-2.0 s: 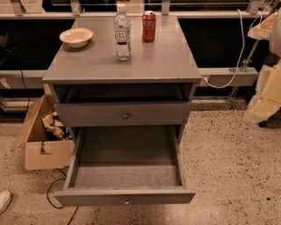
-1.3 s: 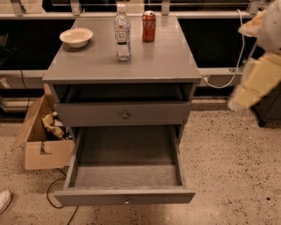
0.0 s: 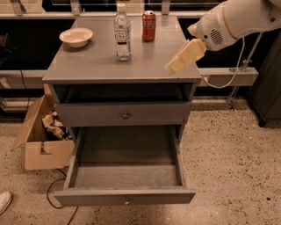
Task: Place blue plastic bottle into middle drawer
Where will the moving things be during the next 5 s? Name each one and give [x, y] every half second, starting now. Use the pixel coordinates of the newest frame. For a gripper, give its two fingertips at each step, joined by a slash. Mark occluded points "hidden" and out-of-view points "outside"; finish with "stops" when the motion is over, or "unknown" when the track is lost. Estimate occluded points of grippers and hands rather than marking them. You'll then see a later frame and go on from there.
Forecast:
clear plastic bottle with white cap: [123, 34] [123, 34] [123, 34] [123, 34] [123, 34] [123, 34] [123, 34] [119, 36] [118, 36] [124, 31] [131, 29]
robot gripper with yellow fingers: [168, 70]/[188, 29] [162, 65]/[185, 27] [152, 55]/[176, 23] [140, 44]/[164, 19] [128, 37]/[151, 16] [117, 33]/[139, 13] [105, 30]/[125, 11] [102, 27]/[116, 13] [105, 24]/[114, 15] [111, 19]/[121, 7] [120, 18]/[128, 4]

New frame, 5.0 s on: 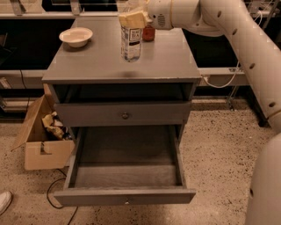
clear plastic bottle with white cap: [131, 29] [130, 33] [124, 54] [118, 79] [116, 100] [115, 103] [121, 123] [127, 139] [131, 149] [129, 153] [126, 157]
robot gripper with yellow fingers: [120, 18]/[128, 4] [118, 22]/[128, 5] [110, 45]/[121, 25] [103, 72]/[115, 51] [101, 93]/[112, 74] [100, 98]/[111, 79] [105, 118]/[116, 100] [114, 134]/[124, 118] [119, 145]/[128, 130] [117, 149]/[126, 135] [115, 152]/[123, 139]

